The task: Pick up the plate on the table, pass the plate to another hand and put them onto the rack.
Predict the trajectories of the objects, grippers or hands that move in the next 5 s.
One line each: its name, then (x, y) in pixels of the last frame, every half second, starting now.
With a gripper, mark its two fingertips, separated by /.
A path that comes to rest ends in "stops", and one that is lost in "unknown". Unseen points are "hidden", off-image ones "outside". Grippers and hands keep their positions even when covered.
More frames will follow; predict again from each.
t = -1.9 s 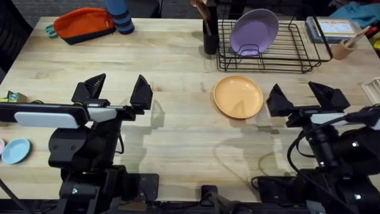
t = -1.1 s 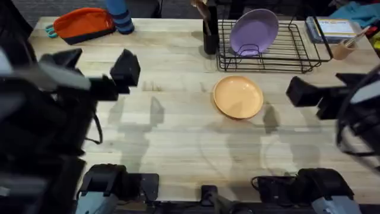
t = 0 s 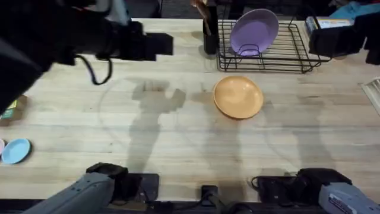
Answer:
orange plate: (238, 97) (238, 97) (238, 97) (238, 97) (235, 96) (236, 97) (221, 89) (212, 74) (210, 62) (216, 59) (217, 59)
robot's left gripper: (131, 47)/(163, 48) (199, 74)/(229, 76) (201, 89)/(227, 92) (201, 91)/(226, 94) (210, 92)/(218, 93) (213, 91)/(213, 91) (202, 79)/(202, 79) (191, 57)/(191, 56) (183, 48)/(183, 48) (190, 45)/(190, 45) (190, 45)/(190, 45)
robot's right gripper: (315, 34)/(362, 26) (315, 34)/(362, 26) (315, 34)/(362, 26) (315, 34)/(362, 26) (315, 34)/(362, 26) (315, 34)/(362, 26) (315, 34)/(362, 26) (315, 34)/(362, 26) (314, 33)/(360, 28) (277, 34)/(303, 41) (266, 34)/(287, 46)

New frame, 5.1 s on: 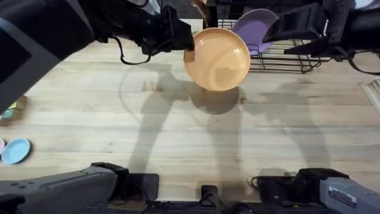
orange plate: (217, 59) (217, 59) (217, 58) (217, 58) (217, 59) (218, 59) (232, 50) (253, 34) (269, 15) (281, 3) (270, 18)
robot's left gripper: (190, 45)/(190, 45) (190, 44)/(190, 44) (190, 43)/(190, 43) (190, 43)/(190, 43) (183, 46)/(198, 39) (179, 49)/(204, 36) (152, 54)/(174, 36) (146, 53)/(168, 35) stops
robot's right gripper: (266, 34)/(287, 46) (253, 41)/(273, 52) (240, 45)/(259, 55) (237, 49)/(253, 56) (243, 53)/(243, 53) (243, 51)/(243, 51) (246, 43)/(246, 43) (290, 12)/(290, 12) outside outside outside

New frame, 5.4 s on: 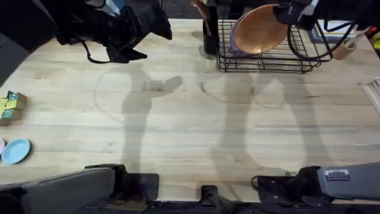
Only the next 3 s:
orange plate: (262, 29) (257, 43) stops
robot's left gripper: (146, 54)/(167, 35) (146, 54)/(167, 35) (146, 54)/(167, 35) (146, 54)/(167, 35) (144, 54)/(166, 35) (144, 54)/(166, 35) (142, 37)/(167, 21)
robot's right gripper: (273, 4)/(273, 4) (266, 21)/(266, 21) (262, 29)/(265, 21) (257, 43)/(266, 14) (264, 26)/outside outside (275, 21)/(299, 22)

